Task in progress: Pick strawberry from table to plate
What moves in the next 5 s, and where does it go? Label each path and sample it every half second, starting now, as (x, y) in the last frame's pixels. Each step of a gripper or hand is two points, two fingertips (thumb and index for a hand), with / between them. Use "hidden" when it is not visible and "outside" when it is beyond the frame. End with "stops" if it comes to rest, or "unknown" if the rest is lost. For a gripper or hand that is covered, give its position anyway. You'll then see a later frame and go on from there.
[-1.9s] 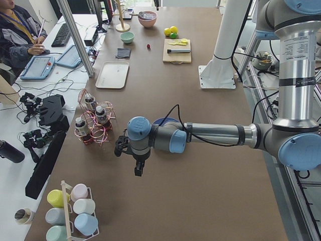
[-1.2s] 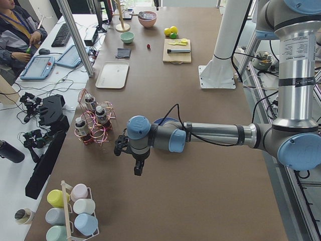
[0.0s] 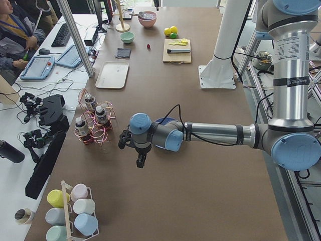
blue plate: (167, 133) (167, 133) (167, 133) (167, 133) (167, 133) (163, 125) (159, 112) (157, 84) (159, 75) (161, 72) (160, 72)
human hand on the left: (27, 61)/(28, 63) (28, 60)/(30, 62) (41, 48)/(43, 50) (44, 48)/(48, 51) stops
robot's left gripper: (142, 165)/(147, 149) (150, 156)/(153, 142) (156, 155)/(159, 141) (159, 154)/(161, 142) (160, 154)/(163, 145) (161, 148)/(161, 146) (154, 125)/(154, 124) (154, 96)/(154, 95) (162, 84)/(161, 83) stops
robot's right gripper: (158, 13)/(156, 10) (158, 14)/(156, 11) (158, 14)/(156, 11) (158, 14)/(156, 11) (158, 14)/(156, 11) (158, 13)/(155, 10) (157, 13)/(155, 10) (157, 13)/(154, 10) (153, 15)/(151, 12) (148, 26)/(146, 22) (145, 39)/(144, 34)

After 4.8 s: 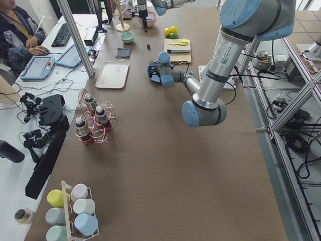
red strawberry: (148, 47) (148, 47) (148, 47) hidden hidden hidden hidden (162, 71) stops
human hand on the left: (44, 48)/(48, 51) (44, 48)/(48, 51) (44, 48)/(48, 51) (44, 48)/(48, 51) (44, 48)/(48, 51) (44, 48)/(48, 51) (44, 48)/(48, 51) (43, 48)/(47, 51) (36, 52)/(39, 55) (28, 56)/(31, 58) (25, 55)/(27, 57)
robot's left gripper: (161, 84)/(161, 83) (161, 85)/(161, 79) (159, 82)/(158, 72) (158, 82)/(157, 72) (156, 82)/(155, 71) (149, 90)/(149, 79) (144, 98)/(145, 87) (145, 100)/(145, 89) (144, 101)/(144, 90) (136, 109)/(138, 98) (129, 136)/(135, 122)
robot's right gripper: (146, 34)/(145, 30) (145, 45)/(144, 40) (147, 48)/(146, 43) (148, 49)/(147, 46) (148, 49)/(148, 47) (152, 58)/(152, 57) (160, 70)/(160, 68) (161, 74)/(161, 72) (160, 73)/(160, 68) (149, 52)/(149, 47) (146, 30)/(145, 26)

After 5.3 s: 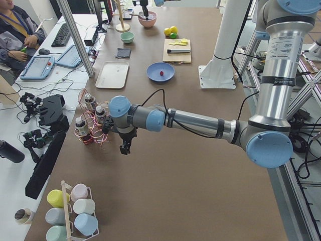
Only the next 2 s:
robot's left gripper: (128, 152)/(135, 137) (132, 168)/(138, 151) (134, 171)/(140, 154) stops
robot's right gripper: (148, 22)/(146, 18) (153, 14)/(150, 10) stops

